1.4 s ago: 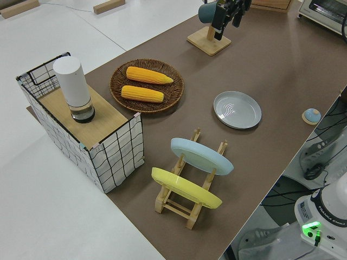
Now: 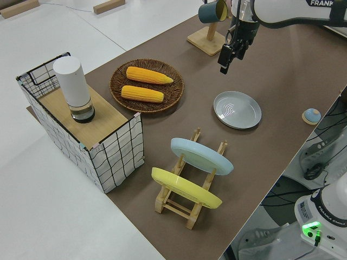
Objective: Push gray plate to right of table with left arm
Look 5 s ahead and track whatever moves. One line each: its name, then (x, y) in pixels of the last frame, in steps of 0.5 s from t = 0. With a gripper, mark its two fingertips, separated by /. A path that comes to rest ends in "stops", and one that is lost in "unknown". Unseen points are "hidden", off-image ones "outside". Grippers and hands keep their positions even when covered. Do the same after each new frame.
gray plate: (237, 110) (237, 110) (237, 110) (237, 110) (237, 110) (239, 112) (243, 107) (248, 99) (254, 91) (262, 78) (271, 65)
robot gripper: (223, 73)/(240, 58) (224, 97)/(240, 82) (225, 120)/(240, 106) (224, 126)/(239, 111) (222, 132)/(237, 117) (226, 129)/(231, 123) (231, 122)/(233, 119) (238, 114)/(239, 111) (244, 105)/(245, 102) (254, 92)/(256, 90) (266, 78)/(267, 76)

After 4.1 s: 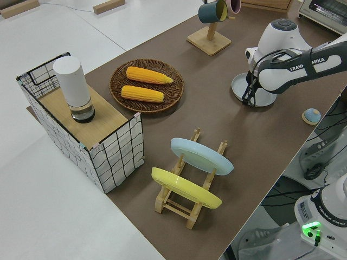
gray plate: (254, 90) (263, 77) (272, 63) (278, 56) (282, 52) stops
robot gripper: (245, 104)/(246, 101) (256, 90)/(257, 88) (267, 76)/(268, 74) (274, 69)/(275, 67) (278, 65)/(279, 63) (278, 65)/(283, 58) (273, 65)/(282, 54) (263, 61)/(274, 49) (253, 56)/(265, 44) (239, 50)/(253, 38) (231, 46)/(247, 34)

